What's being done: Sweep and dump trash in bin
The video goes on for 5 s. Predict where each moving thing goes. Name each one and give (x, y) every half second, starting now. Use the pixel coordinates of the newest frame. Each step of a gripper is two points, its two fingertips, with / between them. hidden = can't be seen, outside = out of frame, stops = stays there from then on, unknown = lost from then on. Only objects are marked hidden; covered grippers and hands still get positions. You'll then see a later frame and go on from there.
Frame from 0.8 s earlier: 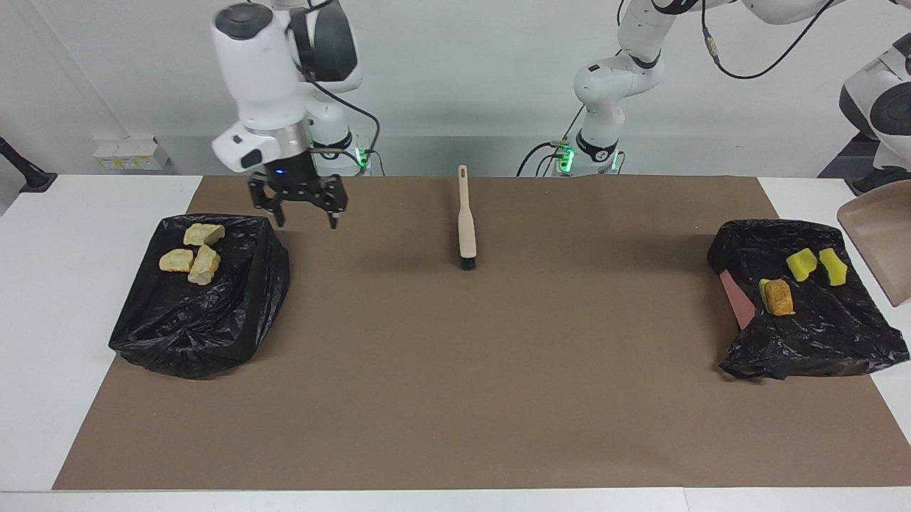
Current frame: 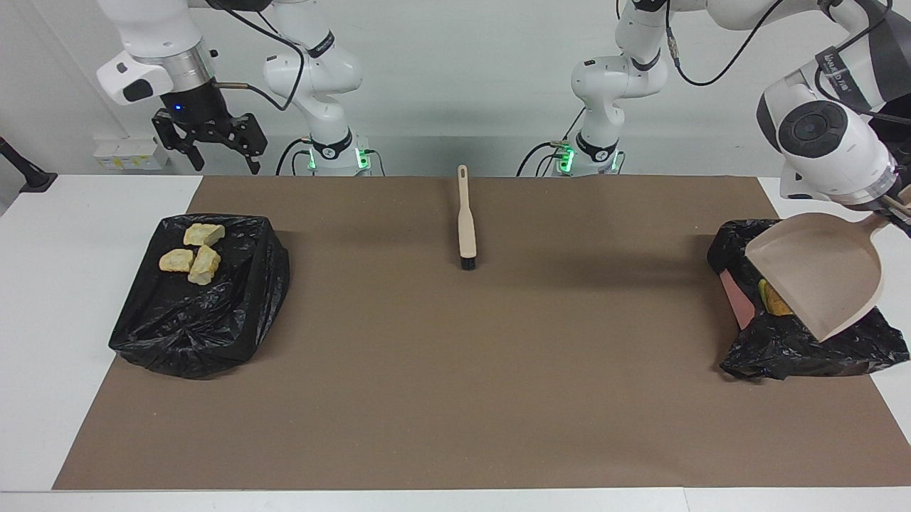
beige dustpan: (823, 270) (760, 296) (693, 314) (617, 306) (551, 298) (513, 322) (496, 338) (491, 345) stops
robot's left gripper: (884, 207)/(899, 217) (805, 230)/(822, 238) (704, 245)/(721, 250) (612, 239)/(628, 241) (548, 231)/(563, 233) (515, 263)/(529, 265) (496, 284)/(509, 286) (485, 294)/(518, 296) (556, 312)/(598, 307) (632, 311)/(677, 309) (689, 272)/(737, 272)
robot's right gripper: (202, 168)/(254, 171) (185, 166)/(235, 172) (179, 166)/(229, 172) (181, 167)/(231, 173) (194, 168)/(246, 171) stops

